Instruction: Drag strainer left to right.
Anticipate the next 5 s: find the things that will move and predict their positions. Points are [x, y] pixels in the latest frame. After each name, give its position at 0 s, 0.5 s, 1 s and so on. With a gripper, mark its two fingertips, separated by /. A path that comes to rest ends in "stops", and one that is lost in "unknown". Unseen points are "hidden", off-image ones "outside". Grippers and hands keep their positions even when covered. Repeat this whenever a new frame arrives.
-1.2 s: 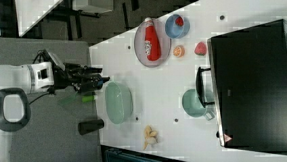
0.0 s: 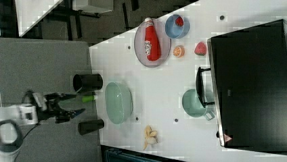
green oval strainer: [118, 102] [118, 102] [118, 102] [119, 102] [121, 101] [122, 100] [127, 100] [137, 98] [148, 96] [153, 96] [157, 96]
black robot gripper: [76, 96]/[85, 110] [90, 99]/[95, 114] [105, 100]/[108, 116] [114, 98]/[115, 114] [120, 96]/[120, 113] [126, 94]/[125, 112] [131, 90]/[131, 109] [143, 87]/[143, 106] [155, 83]/[155, 103] [160, 82]/[161, 102] [162, 82]/[164, 101]

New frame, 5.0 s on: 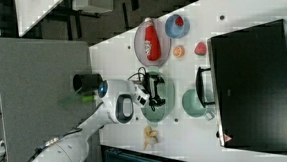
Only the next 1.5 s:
black robot gripper: [164, 82]/[165, 102] [142, 77]/[148, 94] [114, 67]/[125, 81] [98, 60]/[111, 72]

